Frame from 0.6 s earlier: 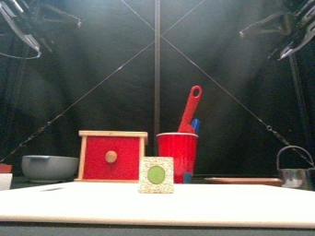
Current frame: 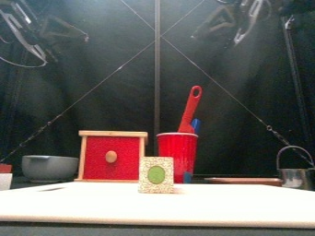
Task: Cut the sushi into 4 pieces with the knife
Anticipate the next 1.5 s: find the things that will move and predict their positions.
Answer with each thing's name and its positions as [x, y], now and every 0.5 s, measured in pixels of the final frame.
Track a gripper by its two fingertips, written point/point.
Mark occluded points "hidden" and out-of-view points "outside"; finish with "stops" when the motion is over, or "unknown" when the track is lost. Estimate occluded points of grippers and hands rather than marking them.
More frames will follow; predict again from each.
right gripper: [192, 38]/[225, 49] [175, 81]/[179, 83] [181, 106]/[187, 103] [181, 109]/[194, 113]

